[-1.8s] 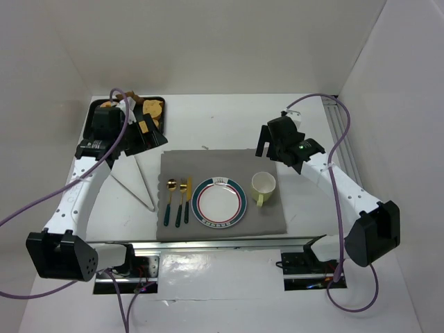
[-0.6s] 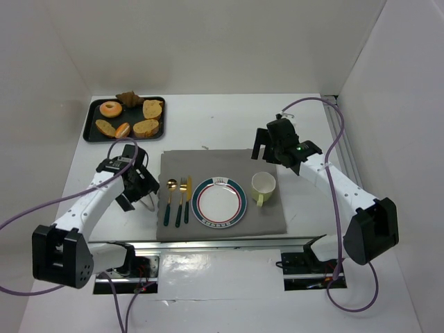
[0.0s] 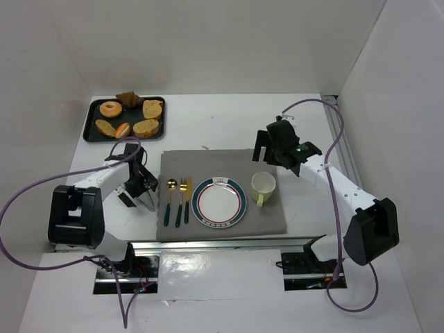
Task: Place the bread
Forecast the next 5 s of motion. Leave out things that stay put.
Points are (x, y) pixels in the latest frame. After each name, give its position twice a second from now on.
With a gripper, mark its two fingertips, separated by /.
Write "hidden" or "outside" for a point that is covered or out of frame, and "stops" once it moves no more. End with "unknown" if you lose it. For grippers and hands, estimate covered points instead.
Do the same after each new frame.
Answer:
metal tongs: (130, 178) (128, 180) (116, 148) (108, 125) (101, 118) (99, 115) (99, 116) (98, 118) (96, 112) (131, 124) (196, 169)
orange bagel: (110, 109) (110, 109) (110, 109) (110, 109) (111, 109) (111, 109) (111, 109) (110, 109) (108, 105) (150, 118) (223, 168)
robot's left gripper: (135, 205)/(152, 191) (132, 194)/(141, 185) (118, 153)/(123, 149) (106, 130)/(120, 123) (97, 124)/(108, 117) (102, 121)/(110, 113) (98, 121)/(105, 112) (105, 124)/(109, 119) (95, 115)/(100, 109) (123, 123)/(129, 119) (190, 184)/(197, 185)
robot's right gripper: (256, 155)/(279, 159) (256, 156)/(279, 160) (254, 156)/(277, 160) (254, 156)/(277, 160) (253, 161)/(275, 164) (251, 163)/(273, 166) (249, 162)/(272, 165) (249, 162)/(272, 165) (249, 161)/(271, 164) (251, 155)/(274, 159) (266, 140)/(290, 146)

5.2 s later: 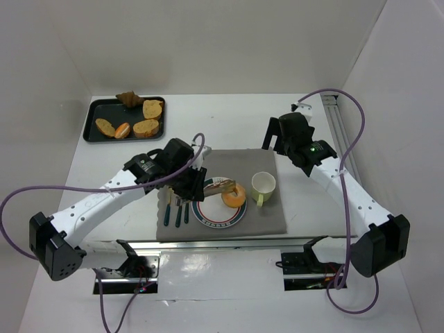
metal tongs: (206, 191) (207, 196) (161, 150) (103, 139) (90, 132) (94, 130) (116, 109) (186, 181) (193, 193) (185, 187) (156, 174)
orange bagel: (233, 196) (228, 206) stops
narrow bread slice: (105, 127) (105, 127) (105, 127) (105, 127) (106, 127) (104, 124) (128, 93) (210, 175) (211, 190) (210, 195) (209, 194)
robot's left gripper: (197, 195)/(203, 198) (193, 200)/(204, 205) (151, 155)/(164, 154) (92, 147)/(102, 138) (88, 135)/(96, 126) (98, 135)/(99, 134) (116, 114)/(119, 112) (180, 187)/(183, 188) (183, 201)/(188, 203) (178, 192)/(190, 197) (141, 169)/(154, 167)
robot's right gripper: (267, 141)/(292, 147) (267, 142)/(292, 147) (266, 143)/(290, 148) (260, 146)/(284, 151) (256, 151)/(279, 155) (255, 152)/(278, 156) (256, 150)/(279, 154) (262, 144)/(286, 149) stops

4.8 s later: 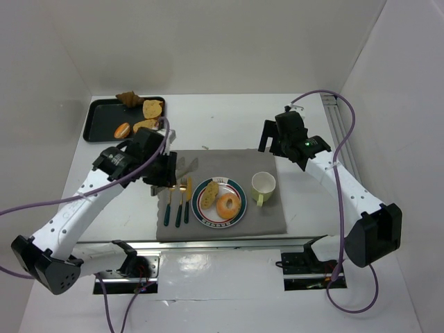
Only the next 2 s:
metal tongs: (175, 176) (135, 172) (114, 173) (117, 178) (119, 179)
robot's left gripper: (164, 181)/(176, 182) (125, 179)/(136, 173) (118, 185)/(127, 176) (120, 187)/(136, 172) (156, 149)/(180, 145)

